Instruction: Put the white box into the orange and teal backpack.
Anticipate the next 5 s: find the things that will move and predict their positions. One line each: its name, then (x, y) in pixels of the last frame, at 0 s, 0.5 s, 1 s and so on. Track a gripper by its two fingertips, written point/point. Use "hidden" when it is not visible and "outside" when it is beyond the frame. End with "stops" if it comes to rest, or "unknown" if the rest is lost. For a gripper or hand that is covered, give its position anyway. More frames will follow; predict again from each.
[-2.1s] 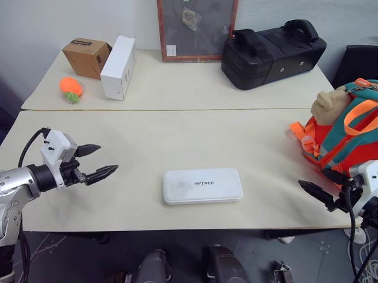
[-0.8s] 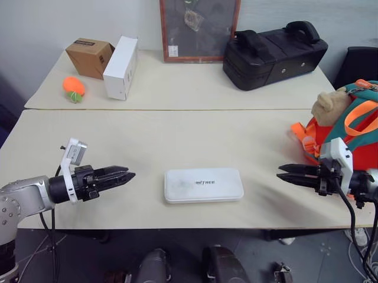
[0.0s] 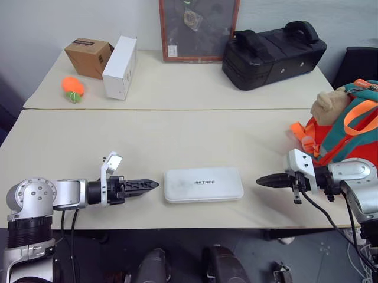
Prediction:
white box: (203, 186) (206, 185) (208, 182) (209, 176) (205, 158) (211, 135) (200, 135) (172, 119) (137, 85) (137, 80) (143, 101)
orange and teal backpack: (354, 136) (356, 137) (360, 142) (359, 140) (359, 140) (355, 136) (355, 134) (332, 127) (283, 122) (253, 130) (253, 135)
beige plush keychain: (331, 107) (334, 108) (340, 112) (337, 110) (338, 111) (332, 107) (334, 104) (300, 102) (233, 110) (222, 137) (222, 142)
left gripper: (159, 185)/(152, 186) (177, 181)/(169, 185) (201, 181)/(193, 184) (199, 177)/(194, 181) (194, 162)/(190, 167) (198, 142)/(195, 148) (191, 141)/(188, 147) (167, 126)/(166, 132) (135, 95)/(136, 103) (131, 94)/(133, 98) (135, 112)/(137, 110)
right gripper: (256, 181)/(260, 183) (249, 181)/(253, 183) (244, 182)/(247, 184) (251, 187)/(254, 186) (285, 187)/(297, 178) (337, 162)/(367, 157) (322, 133)/(348, 132) (296, 132)/(315, 126) (248, 137)/(266, 129) (251, 160)/(263, 147) (246, 170)/(259, 155)

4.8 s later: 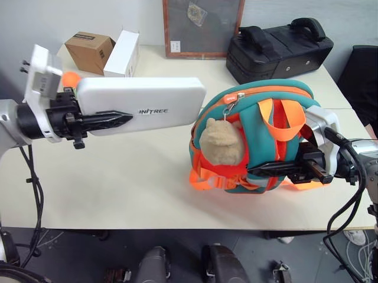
white box: (141, 106) (146, 94) (152, 82) (169, 112) (198, 123) hidden hidden hidden hidden hidden hidden
orange and teal backpack: (253, 135) (253, 134) (253, 134) (254, 133) (254, 133) (247, 135) (242, 134) (240, 132) (239, 131) (237, 131) (229, 131)
beige plush keychain: (222, 142) (222, 142) (222, 141) (221, 145) (216, 146) (208, 152) (202, 150) (200, 144) (201, 139) (190, 140) (149, 139)
left gripper: (133, 116)/(136, 114) (136, 105)/(139, 106) (139, 94)/(142, 97) (155, 122)/(157, 117) (187, 131)/(187, 123) (214, 135)/(212, 123) (193, 139)/(190, 113) (192, 153)/(184, 118) (212, 151)/(200, 123) (192, 142)/(187, 130) (148, 141)/(144, 129)
right gripper: (247, 170)/(260, 155) (245, 170)/(259, 154) (243, 169)/(258, 154) (241, 168)/(255, 153) (236, 167)/(251, 153) (232, 169)/(246, 154) (225, 167)/(239, 153) (219, 164)/(234, 150) (217, 163)/(232, 150) (218, 162)/(232, 150) (222, 161)/(237, 149)

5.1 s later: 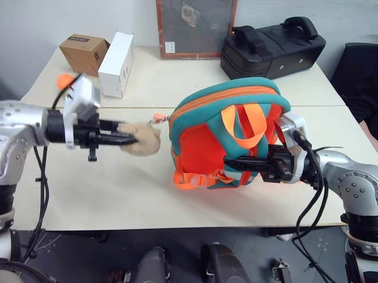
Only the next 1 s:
beige plush keychain: (141, 139) (164, 159) (155, 162)
left gripper: (139, 140)/(135, 129) (164, 160)/(160, 150) (157, 168)/(150, 152)
right gripper: (223, 161)/(237, 149) (227, 169)/(242, 156) (245, 178)/(249, 155)

